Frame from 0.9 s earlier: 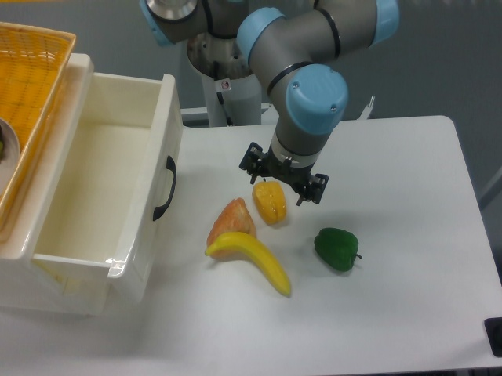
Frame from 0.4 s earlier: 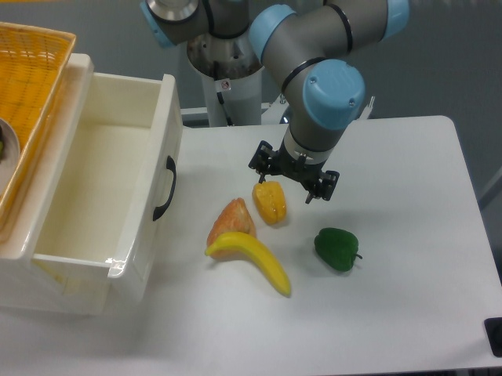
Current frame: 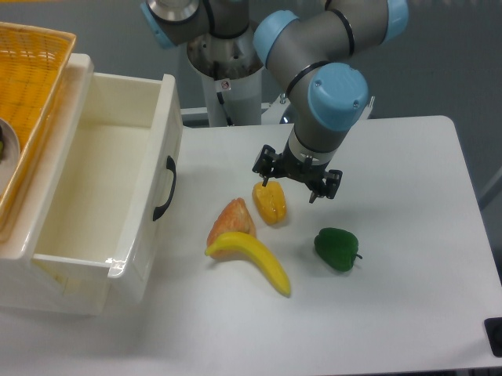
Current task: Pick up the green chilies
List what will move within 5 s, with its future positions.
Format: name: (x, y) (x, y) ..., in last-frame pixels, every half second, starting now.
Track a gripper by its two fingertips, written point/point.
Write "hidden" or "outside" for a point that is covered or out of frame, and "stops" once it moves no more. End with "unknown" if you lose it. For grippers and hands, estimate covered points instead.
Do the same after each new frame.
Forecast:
gripper: (308, 199)/(265, 184) (327, 196)/(285, 195) (332, 213)/(292, 216) (349, 209)/(310, 218) (358, 221)/(322, 238) (361, 229)/(327, 247) (358, 233)/(324, 251) (359, 235)/(325, 254) (359, 237)/(326, 255) (351, 240)/(326, 254) (351, 238)/(323, 248)

